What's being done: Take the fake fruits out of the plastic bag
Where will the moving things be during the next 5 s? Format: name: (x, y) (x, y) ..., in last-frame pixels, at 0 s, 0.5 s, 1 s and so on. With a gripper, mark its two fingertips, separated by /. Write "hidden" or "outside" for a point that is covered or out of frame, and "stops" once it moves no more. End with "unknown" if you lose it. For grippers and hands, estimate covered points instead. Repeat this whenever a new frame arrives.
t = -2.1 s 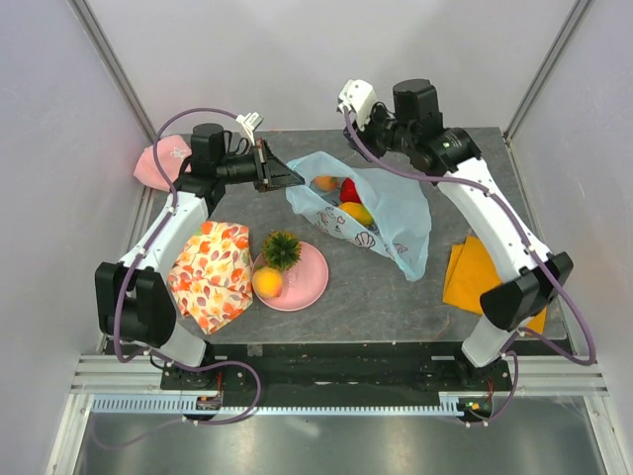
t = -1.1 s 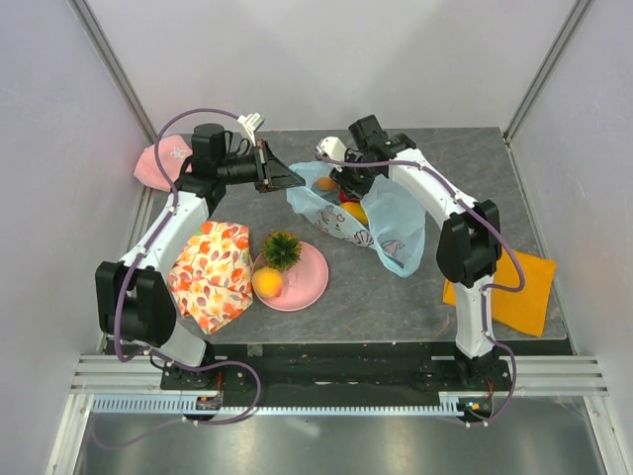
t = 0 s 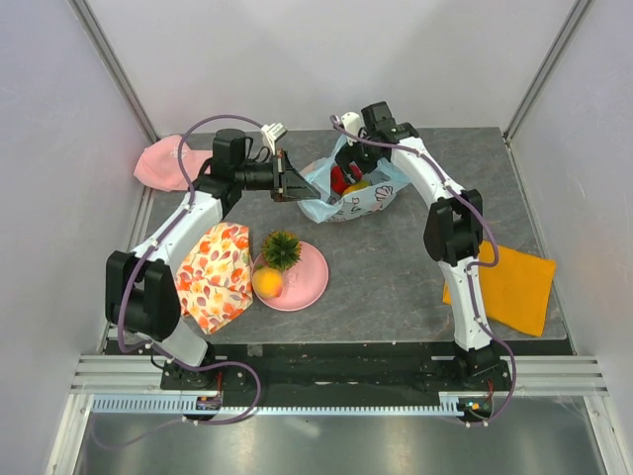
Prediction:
light blue plastic bag: (354, 186) (360, 187) (374, 193) (397, 209) (386, 203) (382, 203) (387, 207) (389, 207) (385, 210) stops
yellow-green mango: (357, 190) (363, 196) (372, 202) (387, 211) (385, 212) (391, 214) (393, 215) (390, 212) (390, 215) (390, 218) (389, 193)
red bell pepper: (344, 179) (348, 180) (351, 180) hidden (369, 192) (368, 192) (372, 192) (375, 189) hidden hidden hidden
small orange peach: (315, 170) (315, 171) (315, 172) hidden hidden (337, 180) stops
robot's left gripper: (319, 195)/(319, 195) (323, 198)/(323, 198) (333, 212)/(333, 212) (342, 229)/(342, 229) (342, 229)/(342, 229) (345, 229)/(345, 229) (350, 214)/(350, 214) (350, 209)/(350, 209) (341, 221)/(341, 221) stops
robot's right gripper: (346, 181)/(365, 165) (357, 186)/(365, 179) (420, 213)/(431, 208) (397, 228)/(418, 214) (372, 206)/(395, 194) (370, 214)/(387, 204) (379, 180)/(390, 170) (372, 203)/(385, 190) (380, 214)/(392, 195) (382, 228)/(392, 207) (380, 210)/(388, 194)

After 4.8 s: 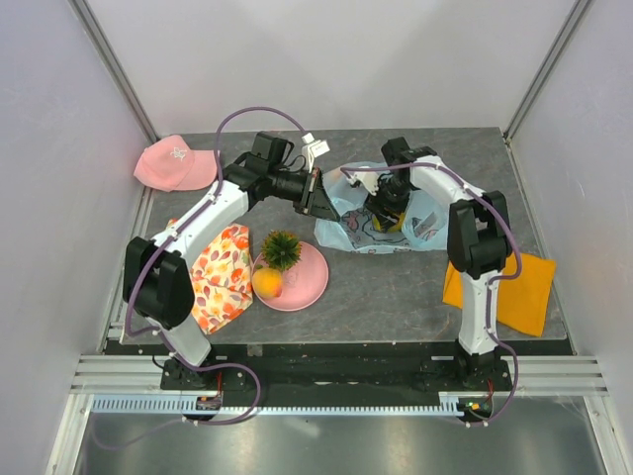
light blue plastic bag: (381, 210) (383, 207) (377, 195) (374, 195) (374, 199) (374, 200) (372, 207) (374, 209) (376, 204) (379, 226) (382, 245)
yellow-green mango: (390, 219) (381, 185) (339, 254) hidden hidden (309, 270) stops
robot's left gripper: (339, 218)/(339, 218) (338, 209)/(338, 209) (328, 171)/(328, 171) (321, 169)/(321, 169) (319, 170)/(319, 170) (320, 169)/(320, 169) (321, 175)/(321, 175) (324, 186)/(324, 186) (323, 214)/(323, 214) (326, 248)/(326, 248) (335, 230)/(335, 230)
robot's right gripper: (385, 227)/(391, 214) (379, 182)/(390, 158) (336, 281)/(329, 255) (328, 287)/(312, 267) (326, 289)/(306, 272) (329, 282)/(307, 258) (344, 215)/(346, 176) (353, 202)/(356, 197) (391, 195)/(396, 192) (401, 214)/(414, 202) (366, 238)/(370, 227)

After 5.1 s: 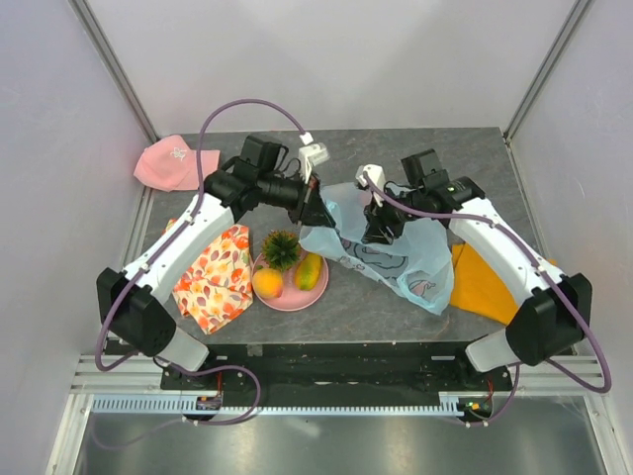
light blue plastic bag: (382, 245) (373, 232) (365, 215) (364, 211) (366, 211) (372, 211) (369, 209) (366, 206) (381, 213) (403, 229) (400, 245)
red bell pepper: hidden (368, 206) (367, 201) (365, 195) (367, 195) (365, 195) (363, 195) (361, 194) (370, 203) (380, 218) hidden
small orange peach: hidden (334, 199) (335, 197) (336, 196) (337, 195) hidden hidden hidden hidden (355, 210) (355, 211)
robot's left gripper: (334, 223)/(334, 223) (330, 207)/(330, 207) (330, 212)/(330, 212) (334, 216)/(334, 216) (336, 216)/(336, 216) (336, 216)/(336, 216) (337, 215)/(337, 215) (339, 215)/(339, 215) (345, 222)/(345, 222) (355, 220)/(355, 220) (355, 218)/(355, 218)
robot's right gripper: (362, 241)/(365, 230) (348, 234)/(355, 224) (349, 209)/(371, 192) (357, 200)/(371, 190) (369, 197)/(369, 197) (377, 204)/(393, 191) (372, 202)/(386, 184) (374, 206)/(375, 203) (424, 227)/(424, 227) (415, 234)/(418, 230) (366, 226)/(368, 220)

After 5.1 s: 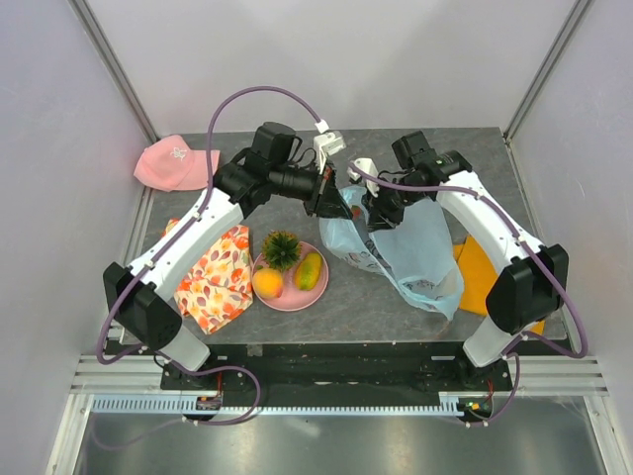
light blue plastic bag: (398, 248) (389, 247) (381, 240) (377, 226) (375, 221) (384, 214) stops
red bell pepper: hidden hidden hidden (381, 210) (381, 206) (377, 192) (354, 218) (322, 269) (303, 303) (296, 300) hidden
small orange peach: (355, 212) (351, 210) hidden (350, 211) (350, 211) hidden hidden (343, 179) stops
robot's left gripper: (352, 214)/(352, 214) (342, 204)/(342, 204) (343, 214)/(343, 214) (343, 216)/(343, 216) (344, 215)/(344, 215) (348, 199)/(348, 199) (337, 163)/(341, 165) (298, 138)/(315, 146) (252, 143)/(272, 155) (254, 157)/(272, 167) (255, 159)/(272, 168)
robot's right gripper: (367, 229)/(368, 224) (353, 247)/(356, 240) (363, 225)/(377, 215) (371, 214)/(393, 197) (379, 213)/(395, 199) (381, 193)/(393, 180) (377, 218)/(385, 200) (333, 290)/(328, 269) (314, 304)/(308, 284) (305, 300)/(301, 280) (307, 301)/(303, 281)

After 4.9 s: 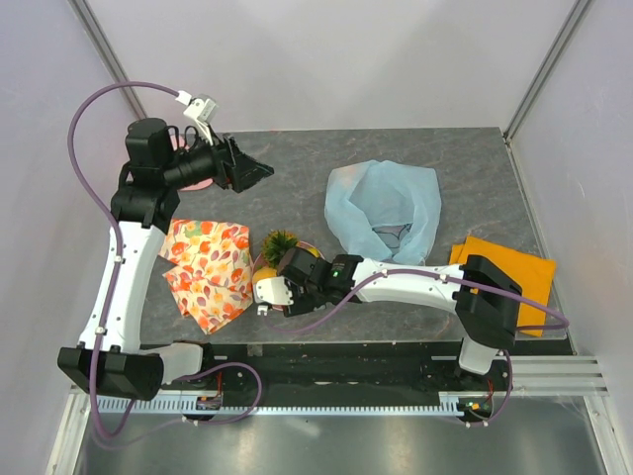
light blue plastic bag: (383, 212) (383, 212) (383, 212) (383, 212) (382, 218) (383, 218) (388, 221) (383, 225) (383, 227) (384, 229) (386, 208)
robot's left gripper: (254, 159)/(272, 168) (258, 160)/(274, 169) (260, 160)/(275, 168) (262, 159)/(277, 166) (309, 168)/(323, 177) (340, 205)/(355, 220) (372, 226)/(384, 249) (380, 218)/(393, 245) (368, 234)/(376, 255) (360, 254)/(362, 260) (348, 196)/(348, 196)
robot's right gripper: (307, 301)/(303, 281) (306, 303)/(301, 274) (309, 301)/(305, 270) (330, 298)/(328, 264) (392, 240)/(412, 212) (401, 246)/(423, 227) (426, 247)/(434, 242) (418, 243)/(421, 242) (417, 251)/(420, 249) (420, 252)/(423, 250) (436, 212)/(439, 211)

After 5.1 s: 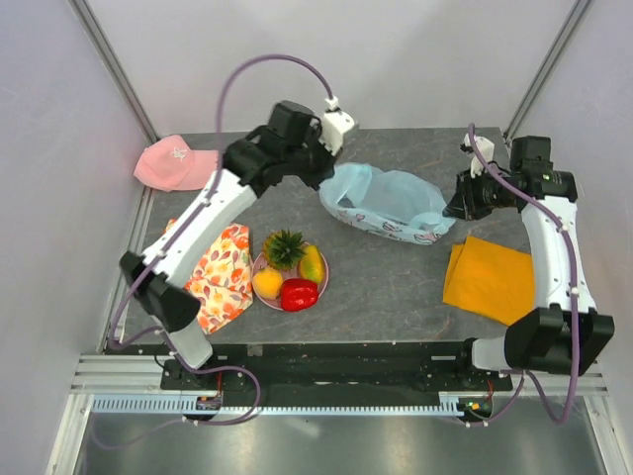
light blue plastic bag: (387, 204) (368, 252) (368, 237) (369, 218) (370, 210) (395, 199) (403, 225) (396, 252) (398, 257) stops
small orange peach: hidden hidden hidden hidden hidden hidden (408, 201) hidden (431, 236) hidden hidden
robot's left gripper: (335, 175)/(335, 175) (338, 204)/(338, 204) (349, 177)/(349, 177) (346, 146)/(346, 146) (347, 137)/(347, 137) (349, 156)/(349, 156) (343, 218)/(343, 218) (345, 193)/(366, 217) (391, 247)/(395, 278) (386, 277)/(389, 306) (373, 286)/(373, 286)
robot's right gripper: (443, 213)/(446, 211) (442, 237)/(461, 218) (378, 215)/(384, 210) (368, 215)/(374, 211) (360, 242)/(369, 239) (421, 195)/(435, 195) (407, 248)/(420, 239) (392, 250)/(404, 241) (420, 191)/(439, 187) (425, 193)/(445, 189) (425, 195)/(446, 189)

